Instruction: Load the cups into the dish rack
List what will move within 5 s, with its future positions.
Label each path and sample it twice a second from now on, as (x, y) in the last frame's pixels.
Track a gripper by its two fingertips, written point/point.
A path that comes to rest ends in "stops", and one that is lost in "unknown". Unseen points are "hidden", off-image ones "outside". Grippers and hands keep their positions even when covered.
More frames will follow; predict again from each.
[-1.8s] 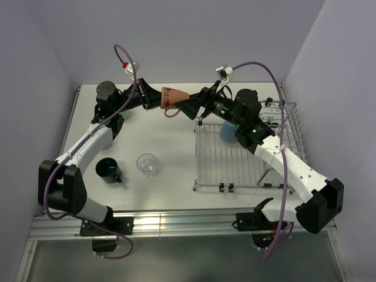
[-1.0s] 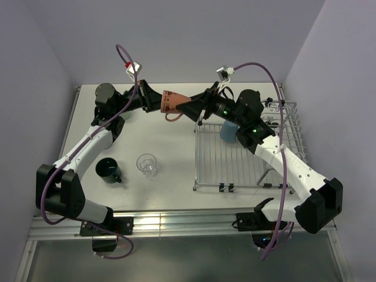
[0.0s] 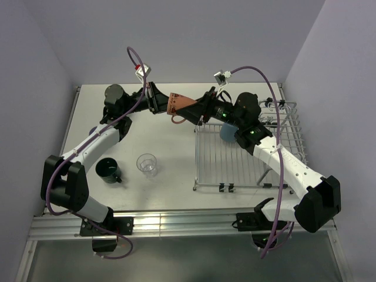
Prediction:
orange mug: (182, 106) (182, 106) (191, 108) (210, 107) (212, 126) (210, 131) stops
robot's left gripper: (181, 104)/(181, 104) (182, 104)/(182, 104) (166, 94)/(168, 91) (141, 87)/(146, 83) (140, 93)/(146, 89) (140, 93)/(146, 90) (140, 94)/(146, 90) (140, 94)/(146, 90) (139, 96)/(147, 90) (132, 98)/(141, 92) (110, 99)/(120, 92)
robot's right gripper: (177, 110)/(184, 105) (178, 110)/(185, 106) (188, 111)/(198, 109) (206, 111)/(221, 111) (208, 128)/(223, 125) (205, 132)/(219, 129) (204, 132)/(217, 129) (205, 132)/(218, 129) (204, 133)/(219, 129) (202, 129)/(218, 125) (203, 120)/(220, 116)

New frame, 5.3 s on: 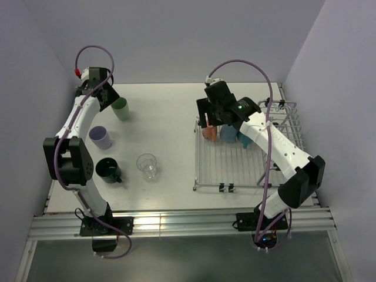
light green cup: (121, 109) (122, 110) (125, 101) (146, 102) (167, 111) (174, 114) (175, 113) (174, 112) (189, 110) (215, 116) (220, 136)
robot's left gripper: (104, 106)/(113, 99) (110, 118)/(118, 112) (118, 113)/(118, 113) (138, 96)/(138, 96) (163, 108)/(163, 108) (173, 112)/(173, 112) (175, 110)/(175, 110) (175, 110)/(175, 110) (166, 97)/(168, 97) (134, 89)/(141, 85) (136, 100)/(143, 96)
robot's right gripper: (203, 122)/(221, 118) (203, 126)/(221, 121) (204, 125)/(222, 121) (201, 108)/(220, 105) (181, 112)/(193, 104) (177, 114)/(188, 104) (176, 119)/(185, 108) (176, 119)/(183, 110) (185, 114)/(195, 108) (215, 122)/(232, 120) (220, 145)/(236, 142)

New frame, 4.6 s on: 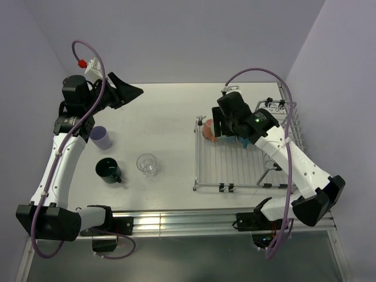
light green cup: (222, 127) (219, 140) (215, 147) (211, 149) stops
lavender cup: (101, 137) (101, 137) (101, 137) (101, 137) (101, 137) (101, 137) (101, 137) (101, 137) (103, 137) (106, 119) (168, 105)
robot's left gripper: (134, 94)/(142, 90) (136, 100)/(143, 97) (136, 102)/(143, 98) (136, 103)/(144, 99) (136, 104)/(144, 100) (132, 107)/(140, 103) (98, 125)/(107, 117) (85, 141)/(93, 132) (93, 144)/(98, 138) (99, 128)/(99, 127) (159, 97)/(160, 97)
robot's right gripper: (218, 130)/(236, 127) (217, 146)/(233, 142) (207, 151)/(222, 146) (204, 150)/(219, 145) (204, 150)/(220, 144) (204, 148)/(222, 142) (211, 138)/(231, 134) (210, 142)/(230, 137) (209, 144)/(228, 140) (208, 142)/(228, 137) (197, 121)/(216, 118)

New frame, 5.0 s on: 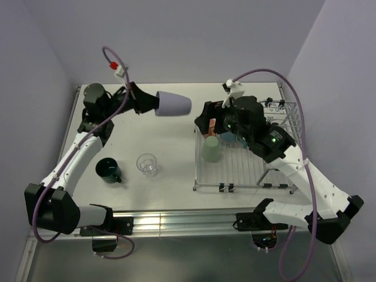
lavender cup: (173, 104) (182, 119) (185, 123) (185, 123) (194, 123) (208, 123) (223, 123) hidden (233, 139) (230, 145) (229, 145)
robot's left gripper: (164, 100)/(164, 100) (180, 114)/(180, 115) (182, 115)/(182, 115) (182, 115)/(182, 115) (184, 114)/(182, 118) (167, 100)/(168, 105) (135, 90)/(139, 86) (134, 99)/(139, 96) (135, 103)/(141, 100) stops
robot's right gripper: (195, 120)/(215, 116) (194, 118)/(210, 111) (186, 130)/(197, 118) (188, 133)/(196, 121) (187, 130)/(195, 121) (197, 125)/(210, 119) (220, 125)/(238, 124) (229, 136)/(247, 134) (226, 142)/(243, 139) (224, 148)/(241, 145) (224, 148)/(240, 145)

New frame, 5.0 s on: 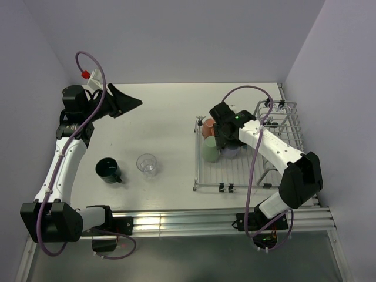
clear glass tumbler: (147, 165) (147, 165) (147, 165) (147, 165) (147, 165) (147, 165) (147, 165) (147, 165) (148, 161) (151, 146) (176, 125)
robot's left gripper: (136, 104)/(141, 101) (136, 105)/(141, 102) (133, 109)/(139, 105) (123, 125)/(131, 121) (104, 140)/(114, 134) (104, 150)/(112, 145) (128, 154)/(138, 151) (131, 160)/(141, 157) (137, 163)/(140, 162) (141, 149)/(141, 149) (164, 122)/(164, 122)
robot's right gripper: (224, 148)/(240, 145) (223, 148)/(241, 145) (226, 137)/(246, 136) (229, 112)/(251, 115) (221, 112)/(240, 113) (224, 128)/(242, 128) (221, 135)/(238, 135) (221, 135)/(238, 135) (222, 136)/(238, 136) (223, 134)/(239, 135) (220, 134)/(236, 134)

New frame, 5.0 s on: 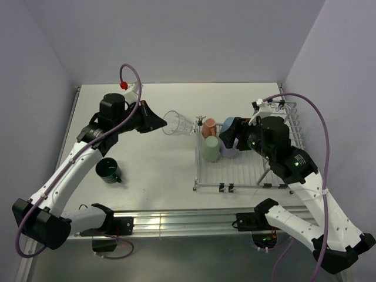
clear glass tumbler: (177, 123) (188, 120) (190, 120) (190, 119) (189, 120) (190, 120) (194, 122) (205, 127) (225, 134) (231, 147) (237, 158)
robot's left gripper: (166, 122)/(166, 122) (176, 117)/(176, 117) (181, 116)/(181, 116) (181, 116)/(181, 116) (181, 117)/(181, 117) (184, 117)/(184, 117) (187, 121)/(188, 121) (185, 115)/(186, 115) (174, 116)/(177, 116) (167, 123)/(170, 123) (166, 128)/(170, 128)
robot's right gripper: (220, 134)/(236, 134) (212, 132)/(224, 128) (206, 130)/(216, 124) (200, 128)/(210, 121) (196, 127)/(203, 121) (196, 125)/(203, 120) (197, 127)/(206, 123) (208, 128)/(221, 127) (227, 133)/(244, 134) (231, 147)/(249, 149) (231, 156)/(249, 158)

